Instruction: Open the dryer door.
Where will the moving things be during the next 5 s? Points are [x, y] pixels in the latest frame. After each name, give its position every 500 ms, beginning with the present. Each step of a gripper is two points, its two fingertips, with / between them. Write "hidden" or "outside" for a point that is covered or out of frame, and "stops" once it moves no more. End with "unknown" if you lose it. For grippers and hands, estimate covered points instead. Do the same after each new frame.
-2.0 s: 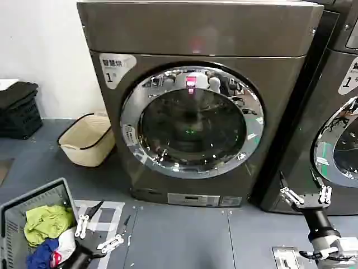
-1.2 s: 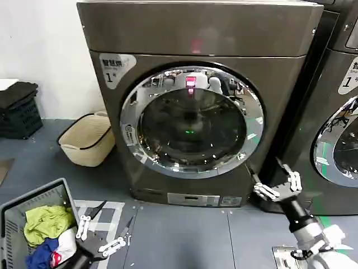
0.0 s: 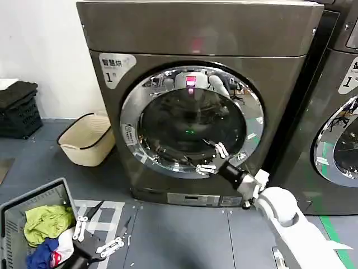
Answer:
round chrome-rimmed dryer door: [192, 122] [192, 122] [192, 122] [192, 122] [192, 122] [192, 122] [190, 124] [190, 130] [189, 139] [191, 149] [194, 161]
left gripper: [104, 200]/[131, 216] [102, 200]/[130, 216] [101, 200]/[129, 216] [99, 200]/[128, 216] [97, 200]/[126, 216] [96, 200]/[125, 216] [95, 200]/[124, 215] [82, 193]/[112, 207] [59, 184]/[90, 196] [55, 172]/[85, 184] [67, 157]/[95, 169]
right gripper: [183, 156]/[202, 139] [169, 153]/[187, 135] [155, 149]/[172, 131] [143, 147]/[159, 128] [135, 145]/[149, 126] [126, 143]/[139, 124] [120, 152]/[132, 132] [123, 170]/[133, 146] [132, 195]/[137, 164] [143, 219]/[144, 182] [162, 243]/[158, 197]

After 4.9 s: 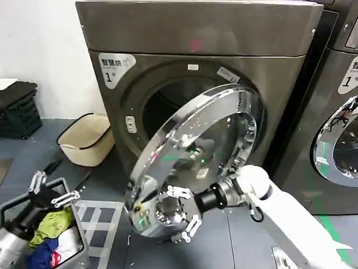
round chrome-rimmed dryer door: [194, 160] [195, 162] [196, 163] [197, 164] [201, 168] [226, 179] [274, 191] [308, 184] [329, 173] [330, 163] [330, 162]
left gripper: [62, 159]/[91, 171] [87, 147]/[111, 163] [115, 141]/[133, 166] [145, 144]/[159, 178] [173, 148]/[183, 183] [203, 155]/[211, 189] [238, 166]/[244, 195] [268, 172]/[276, 202] [290, 171]/[300, 201] [295, 165]/[306, 195] [271, 173]/[278, 200]
right gripper: [157, 243]/[154, 196] [181, 243]/[175, 201] [211, 245]/[205, 206] [258, 246]/[264, 210] [296, 243]/[314, 214] outside outside outside outside outside outside

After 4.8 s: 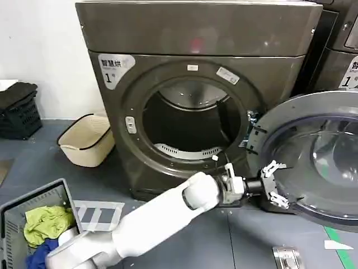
left gripper: [293, 168]/[304, 197] [238, 180]/[240, 205] [182, 193]/[175, 213] [128, 202]/[114, 217] [77, 195]/[65, 205] [65, 188]/[56, 199] [62, 186]/[53, 198] [58, 192]/[50, 204] [55, 201]/[47, 213] [56, 207]/[48, 219] [55, 210]/[48, 222]

